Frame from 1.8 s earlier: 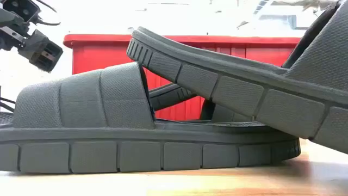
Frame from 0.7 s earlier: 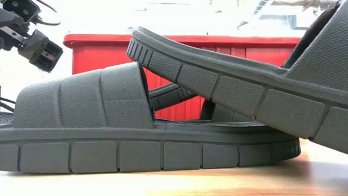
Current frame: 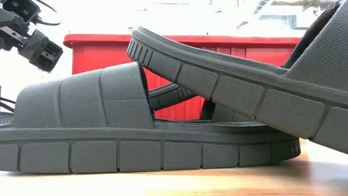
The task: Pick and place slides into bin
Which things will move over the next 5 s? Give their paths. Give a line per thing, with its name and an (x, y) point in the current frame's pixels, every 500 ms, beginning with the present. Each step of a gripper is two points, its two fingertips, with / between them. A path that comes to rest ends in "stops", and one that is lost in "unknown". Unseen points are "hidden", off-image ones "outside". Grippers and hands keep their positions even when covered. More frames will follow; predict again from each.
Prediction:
robot's left gripper: (39, 41)/(11, 23) (39, 41)/(11, 23) (40, 41)/(12, 23) (57, 47)/(46, 26) (49, 42)/(44, 19) outside outside outside outside outside outside

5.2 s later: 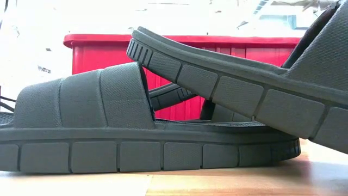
robot's left gripper: outside (48, 35)/(14, 37) (81, 39)/(56, 53) (114, 47)/(94, 64) (95, 64)/(73, 77) (98, 61)/(75, 75) (118, 57)/(98, 71) (86, 67)/(64, 79) (72, 86)/(48, 99) (79, 95)/(56, 109) (82, 96)/(60, 109)

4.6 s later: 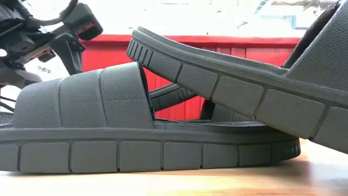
dark gray slide sandal: (130, 110) (132, 110) (136, 109) (144, 103) (153, 92) (158, 73) (161, 43) (164, 19) hidden (149, 2) (146, 7)
dark gray slide sandal: (214, 124) (216, 124) (217, 124) (222, 124) (231, 124) (235, 124) stops
robot's left gripper: (80, 95)/(57, 109) (84, 95)/(62, 108) (94, 89)/(73, 103) (105, 79)/(86, 95) (121, 58)/(109, 73) (119, 59)/(119, 60) (122, 36)/(122, 36) outside outside outside outside

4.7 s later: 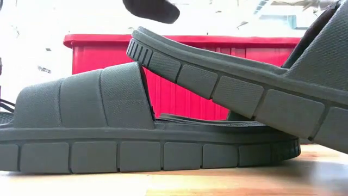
dark gray slide sandal: (149, 2) (144, 10) (138, 18) (133, 26) hidden hidden hidden hidden hidden hidden hidden
robot's left gripper: outside outside (147, 5)/(147, 5) (124, 11)/(124, 11) (124, 32)/(124, 32) (127, 46)/(127, 46) (130, 56)/(130, 56) (126, 58)/(126, 58) (126, 61)/(126, 61) (127, 65)/(127, 65) (129, 69)/(129, 69)

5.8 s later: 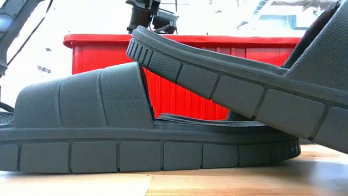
robot's left gripper: (127, 72)/(127, 72) (127, 74)/(127, 74) (127, 76)/(127, 76) (130, 77)/(130, 77) (135, 78)/(135, 78) (165, 60)/(165, 60) outside outside outside outside outside

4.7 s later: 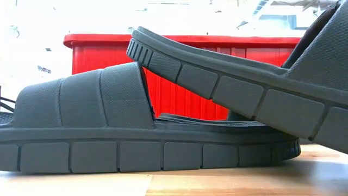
dark gray slide sandal: (235, 124) (235, 124) (235, 124) (235, 124) (235, 124) (235, 124) (235, 124) (235, 124) (235, 123) (236, 120) (237, 117)
robot's right gripper: outside outside outside outside outside outside outside (340, 30)/(340, 30) (316, 75)/(323, 76) (332, 115)/outside (327, 112)/outside

